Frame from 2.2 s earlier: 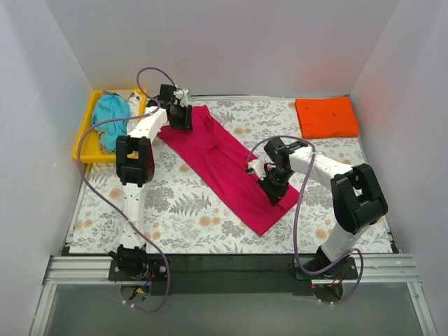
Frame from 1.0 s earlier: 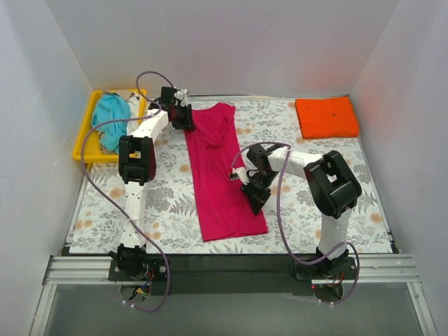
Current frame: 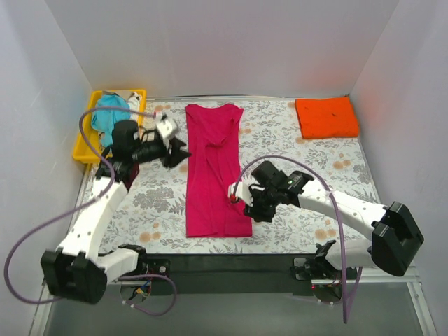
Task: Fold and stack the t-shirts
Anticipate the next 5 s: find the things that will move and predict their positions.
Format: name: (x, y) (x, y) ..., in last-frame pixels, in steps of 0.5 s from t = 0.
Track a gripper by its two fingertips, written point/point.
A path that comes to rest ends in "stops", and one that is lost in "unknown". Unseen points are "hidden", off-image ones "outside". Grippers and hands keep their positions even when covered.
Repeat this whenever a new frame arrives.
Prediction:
robot's left gripper: (187, 145)/(193, 153) (190, 222)/(190, 235) (193, 230)/(192, 239) (193, 230)/(193, 235) (192, 232)/(192, 235) (191, 234)/(191, 236) (191, 234)/(191, 236) (191, 234)/(191, 237) (191, 234)/(191, 237) (190, 238)/(189, 241) (194, 232)/(194, 235)
robot's right gripper: (255, 220)/(255, 209) (247, 235)/(245, 225) (239, 234)/(237, 224) (242, 242)/(239, 228) (243, 244)/(240, 231) (248, 245)/(245, 230) (247, 247)/(244, 234) (247, 244)/(244, 231) (241, 245)/(239, 233) (239, 242)/(239, 241) (245, 238)/(245, 237)

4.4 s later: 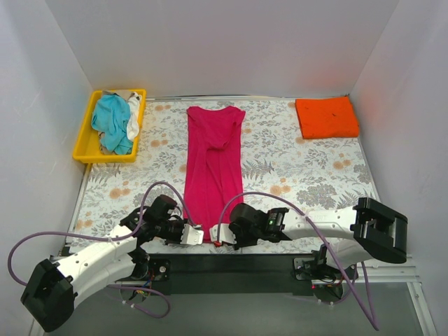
magenta t-shirt: (214, 175) (215, 169) (216, 163) (216, 158) (216, 156) (216, 155) (216, 156) (215, 157) (214, 160) (214, 171) (214, 182)
robot's left gripper: (191, 236)/(190, 239) (194, 233)/(193, 236) (192, 197)/(192, 200) (194, 164)/(195, 166) (194, 158)/(196, 163) (187, 151)/(192, 161) (190, 193)/(192, 205) (192, 194)/(193, 205) (192, 200)/(192, 203) (189, 211)/(189, 214) (187, 201)/(187, 204)
robot's right gripper: (237, 241)/(237, 239) (245, 242)/(244, 241) (242, 204)/(242, 202) (239, 171)/(239, 169) (236, 165)/(236, 157) (241, 152)/(242, 142) (243, 204)/(243, 192) (241, 199)/(241, 192) (243, 197)/(243, 196) (247, 210)/(247, 209) (247, 201)/(246, 199)

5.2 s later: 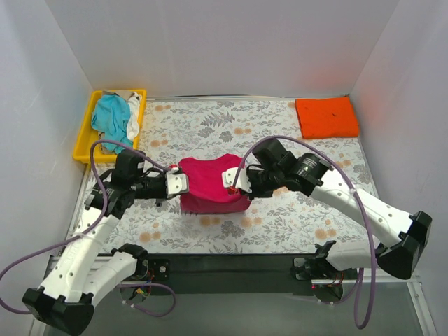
magenta t-shirt: (214, 185) (216, 183) (214, 180) (214, 177) (214, 176) (214, 176) (214, 176) (217, 167) (220, 163) stops
robot's left gripper: (188, 189)/(188, 192) (185, 166)/(186, 168) (182, 158)/(183, 160) (184, 155)/(185, 156) (184, 154)/(185, 156) (183, 139)/(188, 142) (195, 160)/(198, 159) (193, 156)/(196, 153) (195, 151)/(197, 150) (202, 187)/(204, 184) (188, 177)/(191, 174)
robot's right gripper: (246, 192)/(246, 191) (246, 162)/(246, 161) (239, 151)/(239, 150) (239, 150)/(239, 149) (237, 149)/(237, 146) (237, 139)/(241, 126) (222, 154)/(226, 151) (230, 146)/(235, 146) (236, 142)/(240, 141) (230, 181)/(234, 182) (238, 176)/(242, 175)

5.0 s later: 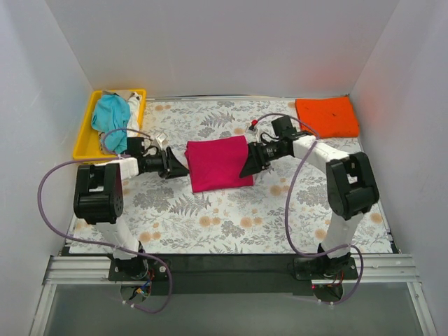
magenta t-shirt: (220, 165) (220, 165) (220, 165) (220, 165) (221, 165) (222, 165) (223, 165) (225, 165) (227, 164) (255, 146) (273, 132)
robot's left gripper: (187, 174)/(191, 172) (230, 172)/(234, 179) (242, 180)/(244, 187) (246, 182)/(248, 187) (249, 180)/(250, 182) (249, 177)/(250, 179) (252, 172)/(253, 174) (251, 171)/(252, 173) (246, 168)/(252, 178) (220, 148)/(232, 159) (215, 156)/(227, 168)
robot's right gripper: (239, 175)/(243, 173) (266, 164)/(276, 166) (268, 162)/(279, 168) (268, 162)/(279, 170) (263, 161)/(273, 172) (248, 158)/(256, 171) (240, 149)/(247, 162) (239, 146)/(246, 155) (245, 152)/(246, 153) (265, 131)/(266, 131) (292, 103)/(293, 103)

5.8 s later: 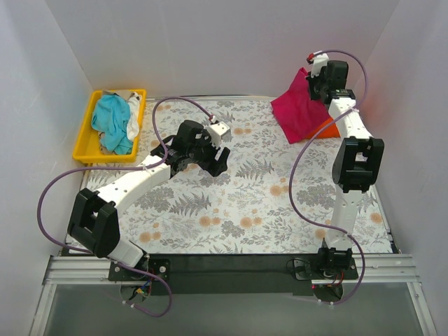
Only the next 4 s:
magenta t-shirt: (303, 111) (311, 111) (317, 113) (321, 115) (325, 115) stops
robot's left gripper: (215, 156)/(227, 168) (214, 157)/(227, 168) (215, 158)/(227, 169) (215, 159)/(228, 171) (216, 160)/(228, 171) (216, 161)/(228, 171) (216, 159)/(229, 170) (205, 149)/(223, 159) (188, 134)/(208, 138)
robot's right gripper: (310, 90)/(311, 89) (323, 81)/(325, 81) (328, 93)/(330, 92) (337, 101)/(338, 100) (344, 101)/(345, 100) (347, 101)/(349, 100) (345, 104)/(362, 98) (342, 77)/(369, 69) (315, 99)/(336, 95)

